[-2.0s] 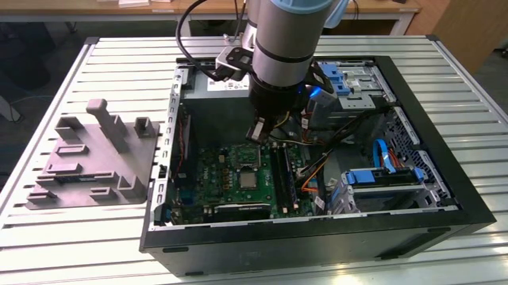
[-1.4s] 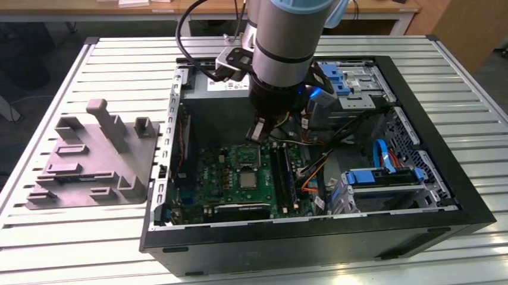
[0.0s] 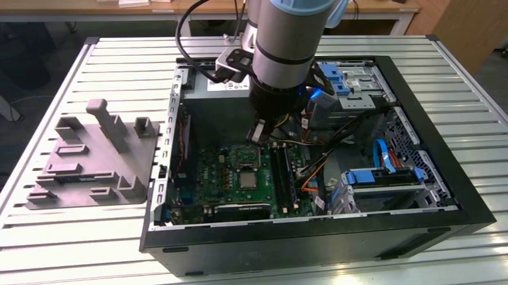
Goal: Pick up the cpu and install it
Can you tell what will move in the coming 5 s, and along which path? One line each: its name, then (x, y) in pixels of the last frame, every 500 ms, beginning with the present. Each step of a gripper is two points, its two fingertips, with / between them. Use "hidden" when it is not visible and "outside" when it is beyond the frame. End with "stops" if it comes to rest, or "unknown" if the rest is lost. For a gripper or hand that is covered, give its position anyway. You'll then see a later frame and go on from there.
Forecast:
metal CPU socket load plate: (247, 157) (247, 157) (247, 158) (247, 158) (247, 159) (247, 161) (247, 164) (247, 176) (248, 180) stops
gripper: (263, 145)/(263, 146) (263, 146)/(263, 146) (263, 147)/(263, 148) (264, 149)/(263, 149) (264, 150)/(264, 150) (264, 151)/(264, 151) (264, 152)/(264, 152) (264, 153)/(264, 153) (264, 154)/(264, 154) (263, 157)/(263, 157) (261, 158)/(261, 158)

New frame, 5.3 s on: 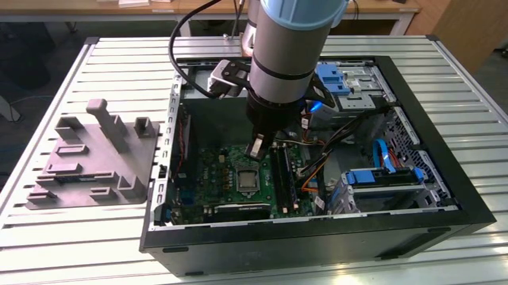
gripper: (261, 158)/(261, 158) (261, 158)/(261, 158) (262, 158)/(262, 158) (268, 156)/(267, 156) (268, 152)/(268, 152) (269, 151)/(269, 151) (272, 149)/(272, 150) (273, 146)/(273, 147) stops

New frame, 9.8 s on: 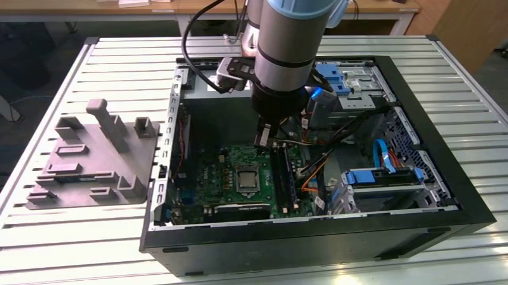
gripper: (265, 149)/(265, 150) (265, 149)/(265, 150) (265, 149)/(265, 150) (265, 150)/(265, 150) (265, 151)/(265, 151) (266, 153)/(266, 153) (266, 155)/(266, 155) (266, 157)/(266, 158) (266, 159)/(266, 159) stops

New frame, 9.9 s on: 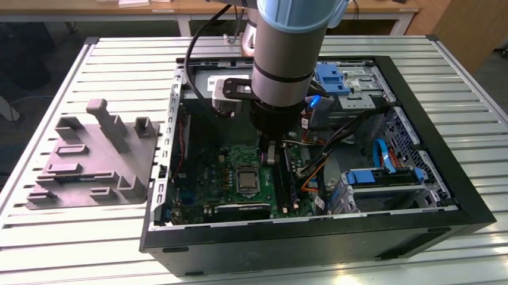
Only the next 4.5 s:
gripper: (267, 165)/(267, 165) (267, 167)/(267, 167) (267, 168)/(267, 168) (267, 169)/(267, 169) (266, 169)/(266, 169) (266, 170)/(266, 170) (266, 171)/(266, 171) (267, 173)/(267, 173) (267, 175)/(267, 176) (267, 178)/(267, 178)

